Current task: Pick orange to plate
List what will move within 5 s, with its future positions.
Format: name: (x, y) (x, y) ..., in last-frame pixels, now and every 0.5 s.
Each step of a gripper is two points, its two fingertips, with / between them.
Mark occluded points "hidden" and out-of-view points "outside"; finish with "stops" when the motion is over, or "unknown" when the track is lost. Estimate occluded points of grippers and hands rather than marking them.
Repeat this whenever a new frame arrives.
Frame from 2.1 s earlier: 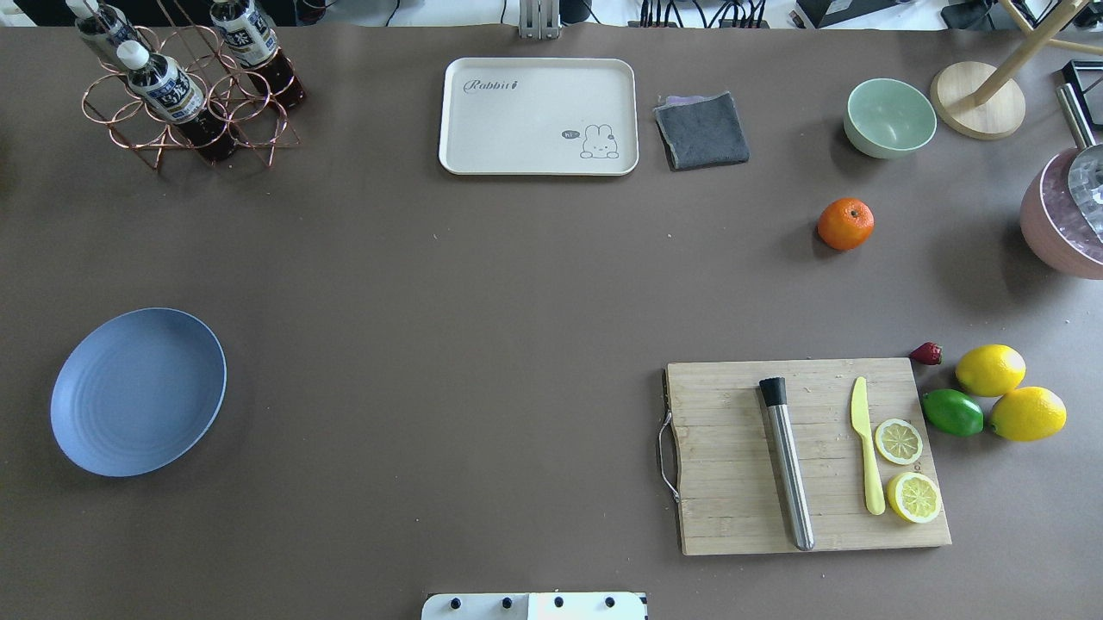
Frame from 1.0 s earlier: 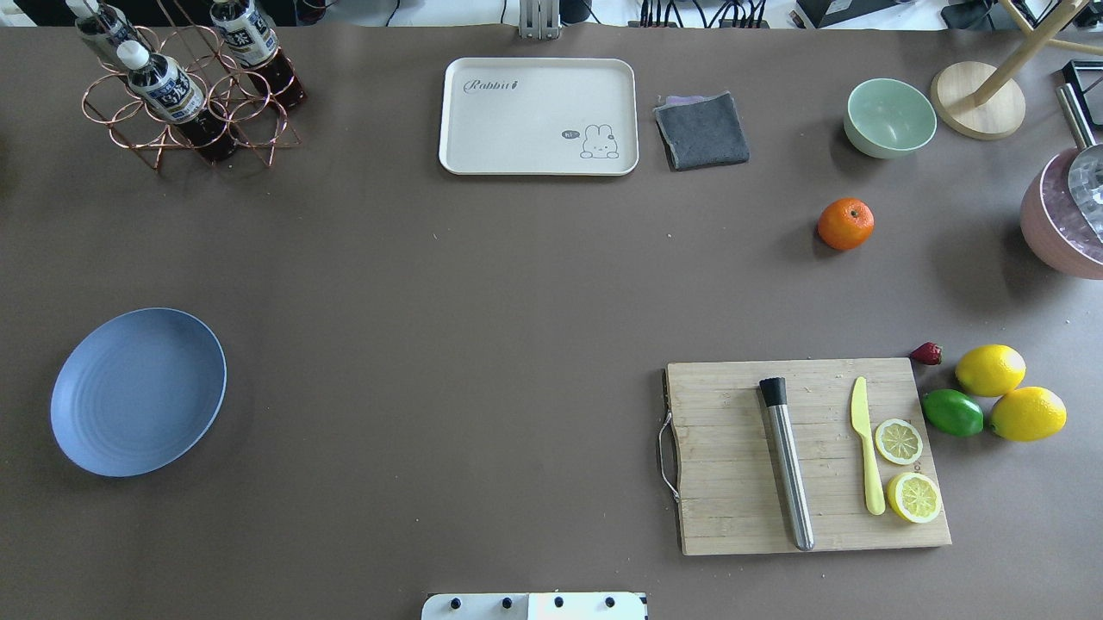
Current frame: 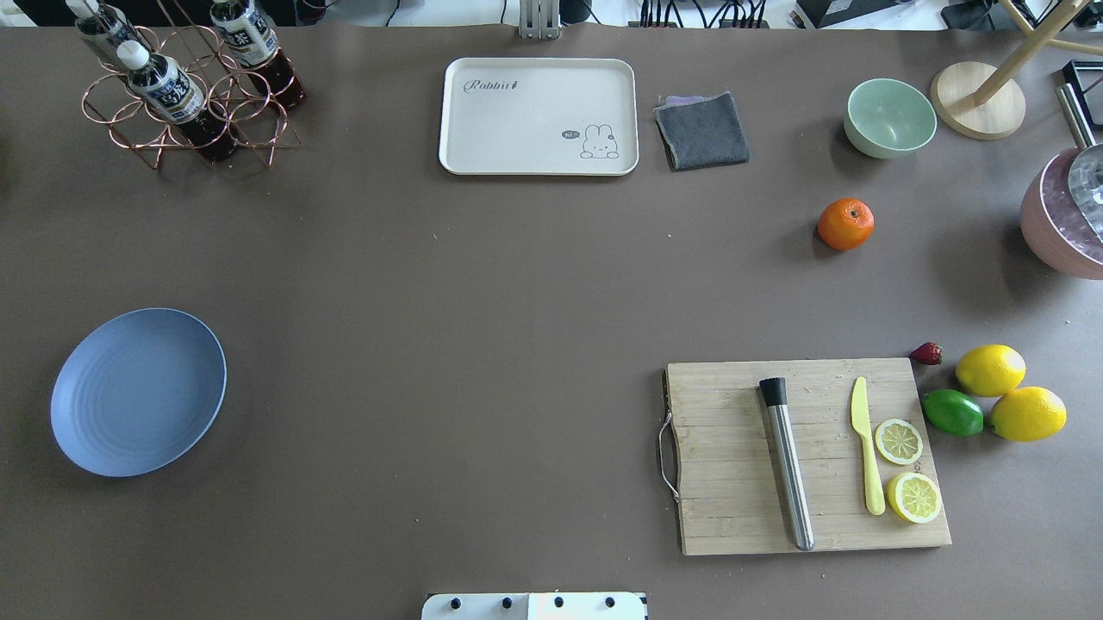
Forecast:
blue plate: (138, 393) (138, 393) (138, 393) (138, 393) (138, 393) (138, 393) (138, 393) (150, 396) (205, 358) (351, 322) (477, 304)
robot's left gripper: outside outside outside outside/(37, 330) (42, 358)/(84, 366) (61, 369)/(96, 377) (67, 375)/(97, 383) (90, 376)/(94, 378) (126, 352)/(128, 353) (284, 302)/(286, 302) (425, 303)/(427, 303)
robot's right gripper: outside outside outside (1046, 276)/outside (1032, 281)/(1101, 279) stops

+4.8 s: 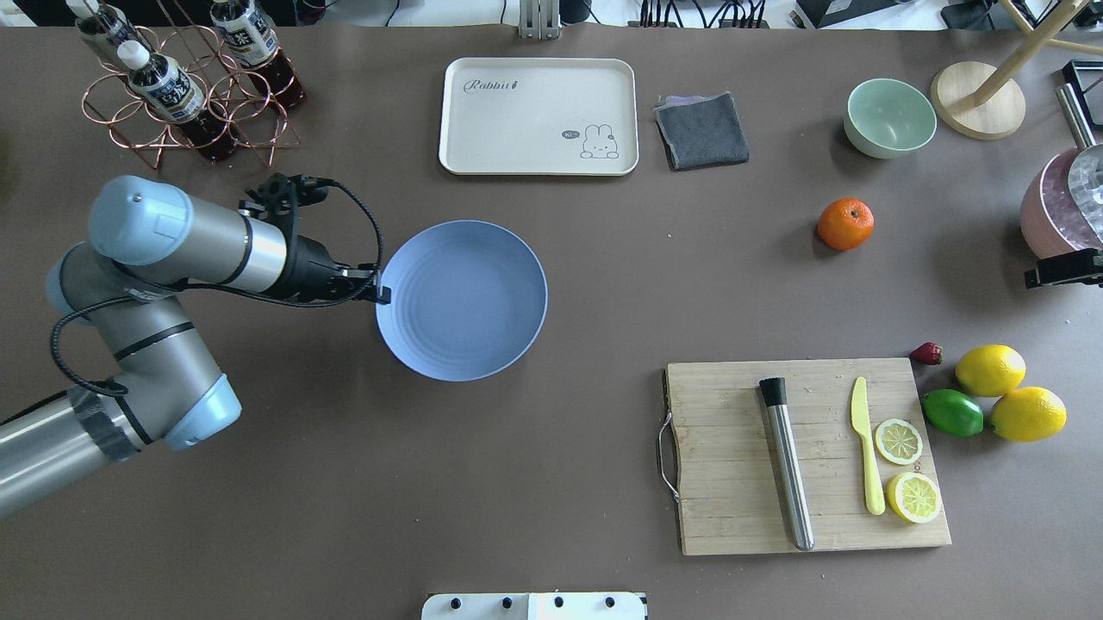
blue plate: (462, 300) (505, 311) (536, 319) stops
orange: (846, 224) (846, 224) (846, 224) (846, 224) (846, 224) (846, 224) (843, 225) (840, 225) (839, 226) (839, 226) (811, 226)
robot's left gripper: (385, 298)/(387, 298) (454, 311)/(456, 311) (432, 299)/(460, 296) (287, 241)/(342, 236) (5, 202)/(60, 210) outside outside outside outside stops
robot's right gripper: (1032, 279)/(1101, 277) (1031, 279)/(1101, 277) (1025, 279)/(1095, 277) (938, 242)/(1008, 239) (852, 231)/(920, 224) (815, 209)/(878, 203) (813, 213)/(873, 207) (821, 221)/(880, 216) (816, 218)/(875, 212) (813, 223)/(872, 218) (808, 229)/(866, 223)

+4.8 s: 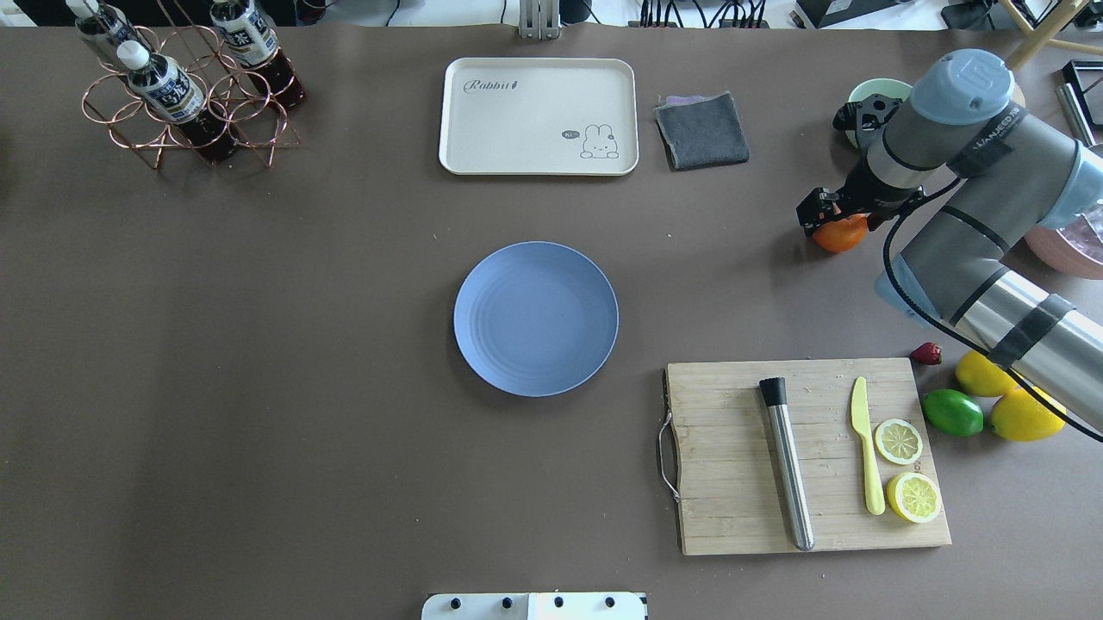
orange: (839, 226) (760, 228) (680, 230) (596, 272) (536, 314) stops
robot's right gripper: (810, 228)/(869, 222) (804, 229)/(854, 224) (685, 220)/(733, 226) (541, 273)/(589, 287) (513, 309)/(559, 322) (499, 292)/(560, 308) (576, 225)/(646, 234) (819, 201)/(891, 190) (1072, 231)/outside outside outside

